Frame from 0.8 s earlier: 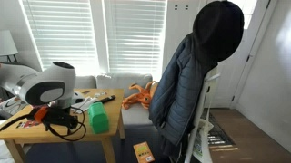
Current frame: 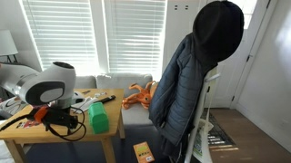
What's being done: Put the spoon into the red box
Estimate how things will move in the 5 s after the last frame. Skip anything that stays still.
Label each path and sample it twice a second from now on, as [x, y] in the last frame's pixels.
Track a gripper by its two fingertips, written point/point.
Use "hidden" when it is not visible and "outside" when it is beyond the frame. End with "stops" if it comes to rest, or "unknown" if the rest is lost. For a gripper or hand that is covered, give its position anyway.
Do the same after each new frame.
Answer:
gripper: [69, 133]/[49, 130] [67, 129]/[48, 126] [68, 109]/[51, 105] [76, 95]/[61, 91] [81, 97]/[68, 94] [84, 100]/[73, 98] [83, 103]/[75, 102] [83, 105]/[76, 104] [83, 106]/[78, 105] [82, 106]/[81, 106] [80, 102]/[79, 102]

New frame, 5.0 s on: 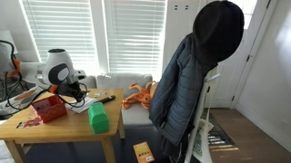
metal spoon: [80, 100] [69, 94] [57, 89] [51, 90] [51, 92] [56, 97] [55, 99] [54, 99] stops
gripper: [80, 102]/[79, 102] [75, 88]/[74, 88] [62, 87]/[61, 87] [50, 91]/[48, 91] [52, 93]/[50, 92] [57, 97]/[56, 97] [56, 100]/[54, 100] [56, 100]/[54, 100] [58, 103]/[48, 102] [57, 102]/[42, 101] [54, 103]/[37, 102]

